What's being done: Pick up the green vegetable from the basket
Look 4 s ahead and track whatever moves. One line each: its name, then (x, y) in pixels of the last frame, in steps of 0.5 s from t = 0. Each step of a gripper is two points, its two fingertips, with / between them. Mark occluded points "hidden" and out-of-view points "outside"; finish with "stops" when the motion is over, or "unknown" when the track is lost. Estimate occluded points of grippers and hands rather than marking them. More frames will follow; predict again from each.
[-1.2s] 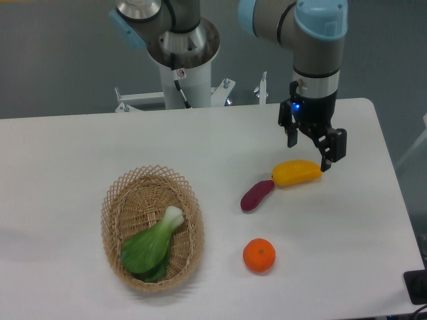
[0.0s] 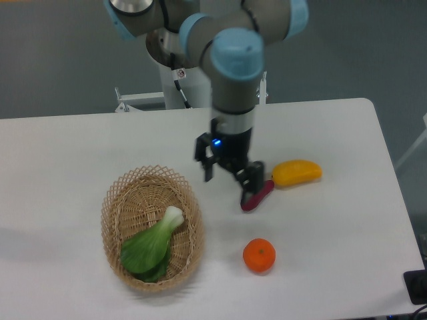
green bok choy: (151, 247) (151, 247) (151, 247) (150, 247) (148, 247) (147, 248) (157, 250) (195, 246) (247, 230)
gripper: (247, 198)/(212, 179) (188, 219)/(156, 199) (179, 220)/(151, 200) (181, 227)/(155, 206) (181, 227)/(156, 207) (173, 223)/(165, 216) (178, 225)/(170, 219) (217, 218)/(208, 213) (277, 204)/(267, 198)

